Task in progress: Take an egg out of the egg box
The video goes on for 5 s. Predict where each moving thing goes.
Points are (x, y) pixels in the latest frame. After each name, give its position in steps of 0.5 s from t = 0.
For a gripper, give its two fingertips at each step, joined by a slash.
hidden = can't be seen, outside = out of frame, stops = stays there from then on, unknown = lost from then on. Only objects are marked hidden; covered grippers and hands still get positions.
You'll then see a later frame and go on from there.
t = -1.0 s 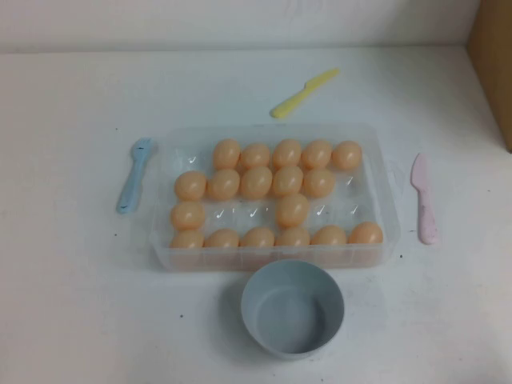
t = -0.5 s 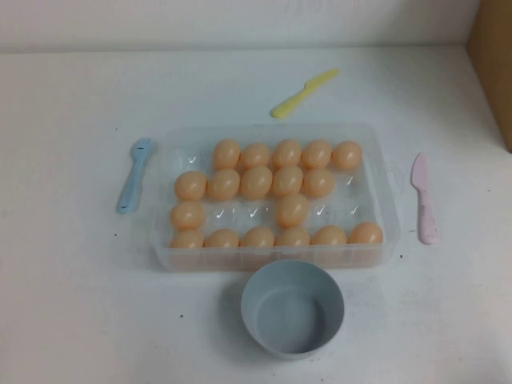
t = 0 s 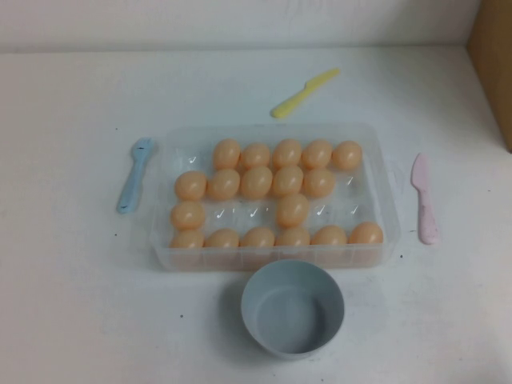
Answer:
tan egg: (223, 184) (223, 184) (223, 184) (223, 184) (223, 184) (223, 184) (223, 184) (223, 184) (223, 184) (222, 183) (218, 166)
robot's left gripper: outside outside (5, 340)/(5, 340) (41, 296)/(41, 296) (61, 162)/(61, 162) (181, 160)/(184, 162) (186, 161)/(213, 184) (207, 170)/(232, 191) (215, 173)/(240, 193) (216, 176)/(233, 190) (216, 162)/(233, 175)

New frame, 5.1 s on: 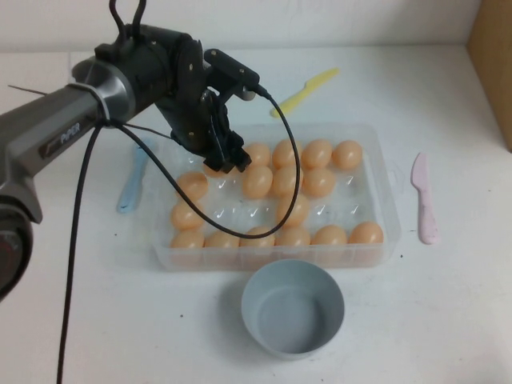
tan egg: (218, 162) hidden hidden hidden (298, 335) stops
robot's left gripper: (211, 153)/(228, 166) (260, 174)/(278, 195) (281, 289)/(297, 313) (282, 300)/(301, 328) (285, 257)/(312, 287) (235, 278)/(235, 278) (173, 271)/(173, 272) (116, 267)/(117, 267) (1, 271)/(2, 271) outside outside

